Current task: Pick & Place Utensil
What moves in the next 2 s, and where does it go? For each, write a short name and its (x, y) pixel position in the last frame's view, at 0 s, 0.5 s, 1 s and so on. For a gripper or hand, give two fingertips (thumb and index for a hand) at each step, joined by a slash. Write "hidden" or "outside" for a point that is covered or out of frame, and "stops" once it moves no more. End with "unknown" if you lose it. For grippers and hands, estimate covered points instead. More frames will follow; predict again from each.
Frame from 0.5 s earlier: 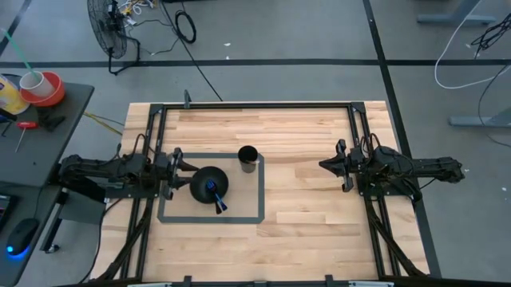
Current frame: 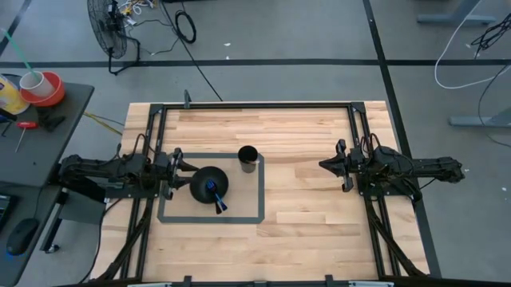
human hand: outside (30, 256)/(1, 259) (32, 251)/(5, 250) (33, 245)/(11, 239) (35, 239)/(17, 227)
robot's left gripper: (200, 170)/(198, 179) (200, 170)/(199, 179) (200, 177)/(197, 186) (197, 185)/(193, 193) (198, 184)/(193, 193)

